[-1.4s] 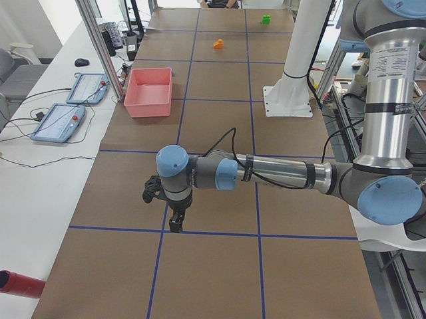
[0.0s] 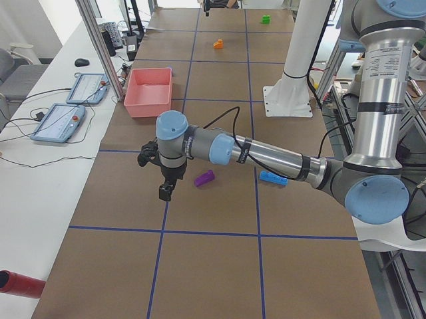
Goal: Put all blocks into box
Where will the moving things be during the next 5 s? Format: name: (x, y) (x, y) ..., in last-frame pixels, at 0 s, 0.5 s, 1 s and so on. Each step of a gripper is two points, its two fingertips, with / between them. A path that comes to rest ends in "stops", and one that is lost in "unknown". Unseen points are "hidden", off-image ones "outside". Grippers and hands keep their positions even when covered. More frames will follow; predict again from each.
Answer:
orange block: (218, 44) (218, 44) (218, 44) (218, 44) (217, 43) (209, 36) (195, 23) (182, 17) (170, 23) (159, 36) (150, 58)
purple block: (204, 178) (204, 178) (204, 178) (204, 178) (204, 178) (204, 178) (204, 178) (205, 177) (206, 175) (202, 166) (193, 150)
robot's left gripper: (168, 200)/(180, 180) (168, 193)/(178, 174) (166, 191)/(176, 172) (165, 190)/(174, 171) (173, 185)/(179, 166) (188, 179)/(188, 162) (201, 180)/(197, 164) (208, 186)/(203, 171) (210, 182)/(206, 172) (211, 173)/(209, 167) (201, 157)/(199, 151)
robot's right gripper: (208, 18)/(206, 14) (213, 38)/(211, 33) (218, 46)/(217, 40) (221, 50)/(219, 44) (219, 46)/(219, 44) (211, 33)/(211, 31) (195, 22)/(195, 20) (182, 16)/(183, 15) (171, 20)/(172, 19) (160, 41)/(160, 39) (149, 68)/(149, 65)

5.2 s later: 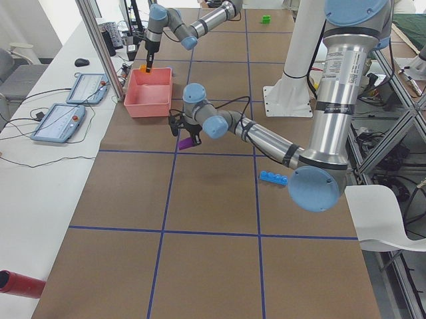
orange block: (146, 68) (148, 78) (151, 88) (153, 97) (153, 98) (153, 98) (153, 98) (154, 97) (160, 95) stops
purple block: (188, 142) (172, 119) (156, 96) (139, 73) (140, 75) (141, 79) (142, 81) (142, 84) (140, 103) stops
robot's left gripper: (191, 137)/(189, 131) (178, 100)/(176, 94) (160, 74)/(158, 69) (144, 76)/(142, 71) (145, 80)/(144, 75) (146, 83)/(145, 78) (147, 84)/(145, 79) (147, 85)/(145, 80) (149, 87)/(146, 74) (149, 83)/(147, 71) (158, 89)/(158, 78)
robot's right gripper: (148, 74)/(148, 71) (145, 68)/(146, 61) (155, 55)/(155, 48) (166, 54)/(165, 46) (172, 64)/(170, 56) (171, 68)/(169, 60) (171, 69)/(169, 62) (172, 74)/(169, 67) (172, 75)/(171, 69) (168, 69)/(168, 66) (160, 51)/(160, 49)

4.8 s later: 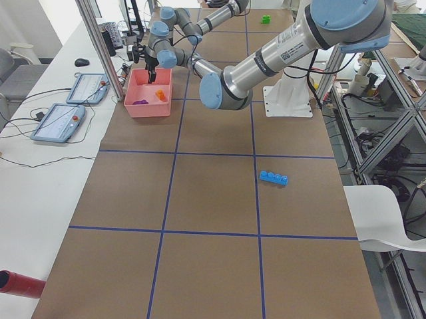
small blue block: hidden hidden (145, 62) (147, 69) (151, 78) (156, 87) stops
long blue block: (274, 178) (274, 178) (274, 178) (274, 178) (274, 178) (274, 178) (274, 178) (274, 177) (275, 170) (277, 163) (262, 148)
robot's left gripper: (153, 82)/(153, 71) (171, 112)/(174, 101) (203, 148)/(205, 134) (234, 180)/(235, 163) (252, 178)/(252, 163) (267, 175)/(267, 160) (269, 178)/(269, 163) (270, 181)/(271, 167) (272, 180)/(272, 171) (274, 170)/(274, 164) (272, 157)/(272, 151)
robot's right gripper: (163, 56)/(163, 54) (154, 48)/(154, 46) (147, 60)/(148, 58) (148, 72)/(149, 69) (149, 75)/(150, 70) (150, 65)/(153, 58) (169, 48)/(170, 40) (187, 37)/(187, 30) (198, 29)/(197, 22) (209, 19)/(206, 12) (222, 17)/(219, 11)

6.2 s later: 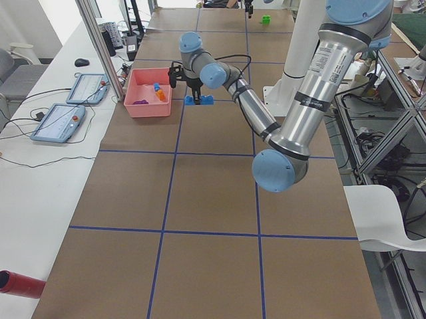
purple block: (140, 103) (140, 103) (140, 103) hidden hidden hidden hidden hidden (146, 88) stops
long blue block: (198, 100) (174, 89) (150, 77) (140, 76) (143, 85) (144, 92) stops
green block: (266, 19) (266, 19) (266, 19) (265, 19) (265, 19) (261, 19) (249, 18) (238, 18) (222, 19) (197, 26) (172, 33)
robot's left gripper: (190, 100)/(190, 94) (158, 76)/(158, 71) (140, 71)/(139, 66) (139, 81)/(139, 76) (145, 84)/(144, 76) (147, 84)/(145, 72) (148, 79)/(146, 66) (151, 77)/(150, 64) (151, 80)/(150, 67) (151, 102)/(151, 88) (160, 126)/(163, 112)
robot's right gripper: (252, 21)/(249, 16) (260, 22)/(258, 18) (266, 22)/(264, 17) (268, 22)/(265, 17) (267, 23)/(266, 19) (266, 23)/(265, 21) (261, 23)/(260, 22) (243, 23)/(242, 21) (216, 18)/(216, 17) (185, 12)/(185, 10) (168, 26)/(168, 23)

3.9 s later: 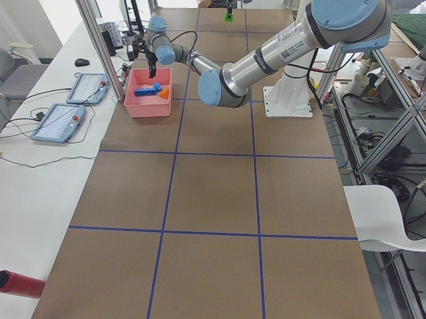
green block: (229, 17) (204, 24) (179, 31) (158, 41) (152, 58) (154, 75) (155, 90) (153, 96) stops
robot's left gripper: (151, 78)/(150, 65) (151, 96)/(150, 82) (157, 118)/(159, 104) (171, 148)/(177, 133) (178, 168)/(184, 153) (174, 172)/(179, 157) (173, 172)/(178, 157) (169, 175)/(175, 160) (168, 188)/(178, 171) (184, 217)/(195, 197) (192, 225)/(201, 203)
robot's right gripper: (225, 20)/(224, 18) (193, 12)/(192, 10) (173, 20)/(172, 17) (159, 45)/(160, 42) (151, 63)/(151, 59) (150, 74)/(151, 70) (149, 63)/(149, 53) (156, 29)/(154, 21) (174, 11)/(170, 5) (193, 11)/(190, 6) (205, 9)/(204, 4)

